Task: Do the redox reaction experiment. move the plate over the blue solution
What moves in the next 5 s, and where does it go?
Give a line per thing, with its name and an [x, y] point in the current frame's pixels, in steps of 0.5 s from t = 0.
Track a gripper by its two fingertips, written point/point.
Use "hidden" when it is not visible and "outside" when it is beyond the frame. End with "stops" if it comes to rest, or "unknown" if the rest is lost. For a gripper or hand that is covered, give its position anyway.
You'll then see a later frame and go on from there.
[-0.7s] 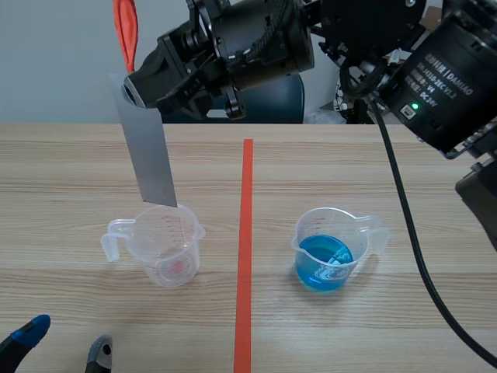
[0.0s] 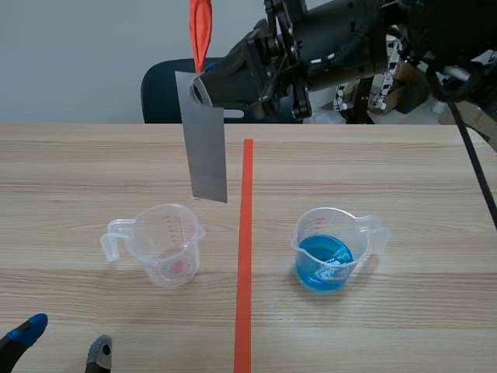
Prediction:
grey metal plate: [204, 136] [252, 135] [300, 133] [341, 135] [355, 147] [362, 140] [369, 140] stops
robot's left gripper: [48, 325]/[99, 342] [32, 322]/[84, 344] outside outside [20, 189]/[20, 189] [124, 171]/[124, 171] [211, 165]/[211, 165] [255, 197]/[255, 197] [265, 211]/[265, 211] [259, 214]/[259, 214] [265, 214]/[265, 214]
robot's right gripper: [192, 86]/[193, 86] [243, 68]/[243, 68] [321, 59]/[321, 58] [346, 90]/[347, 90] [359, 97]/[360, 96] [369, 91]/[369, 90] [383, 85]/[383, 84] stops

